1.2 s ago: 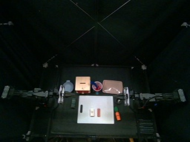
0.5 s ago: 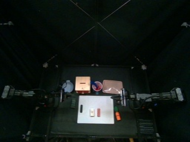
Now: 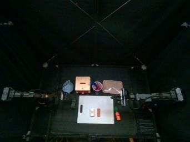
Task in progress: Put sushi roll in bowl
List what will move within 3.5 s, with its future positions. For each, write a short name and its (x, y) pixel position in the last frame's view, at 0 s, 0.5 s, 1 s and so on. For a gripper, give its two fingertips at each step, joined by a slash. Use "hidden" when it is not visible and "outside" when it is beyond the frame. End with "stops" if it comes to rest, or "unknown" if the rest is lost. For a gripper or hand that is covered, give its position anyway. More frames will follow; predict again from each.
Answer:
robot's left gripper: (73, 95)/(74, 97) (74, 94)/(77, 96) (73, 92)/(76, 94) (70, 94)/(74, 96) (70, 98)/(76, 100) (72, 102)/(77, 103) (73, 102)/(78, 103) (70, 95)/(74, 96)

